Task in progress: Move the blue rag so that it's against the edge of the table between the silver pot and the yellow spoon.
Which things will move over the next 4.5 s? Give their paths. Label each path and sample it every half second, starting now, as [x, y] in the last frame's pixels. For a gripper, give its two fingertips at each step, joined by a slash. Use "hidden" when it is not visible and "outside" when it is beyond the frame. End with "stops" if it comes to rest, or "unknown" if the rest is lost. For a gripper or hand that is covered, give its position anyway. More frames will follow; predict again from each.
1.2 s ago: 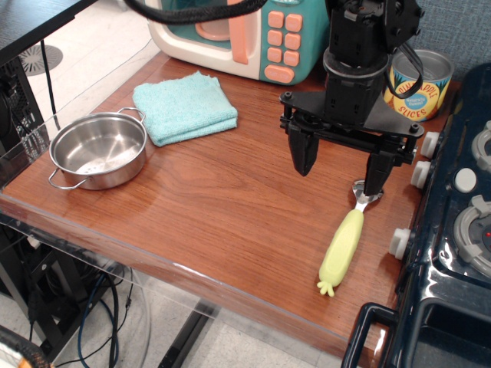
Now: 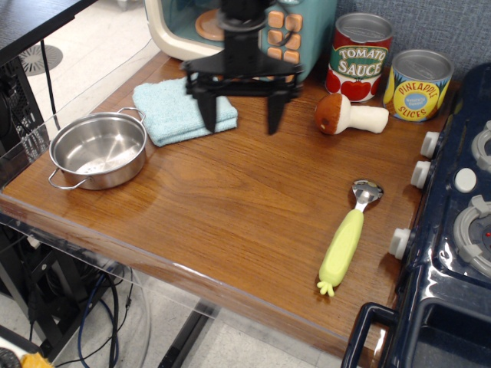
light blue folded rag: [186, 109] [186, 109] [186, 109] [186, 109] [187, 119] [201, 144] [219, 192] [232, 232] stops
black robot gripper: [211, 132]/[272, 134] [195, 123]/[250, 124] [179, 115]/[229, 113] [168, 113]/[214, 109] [170, 128]/[215, 121] [182, 154]/[231, 149] [197, 204]/[252, 204] [208, 241]/[268, 246] [206, 215]/[269, 217] [201, 183]/[269, 184]

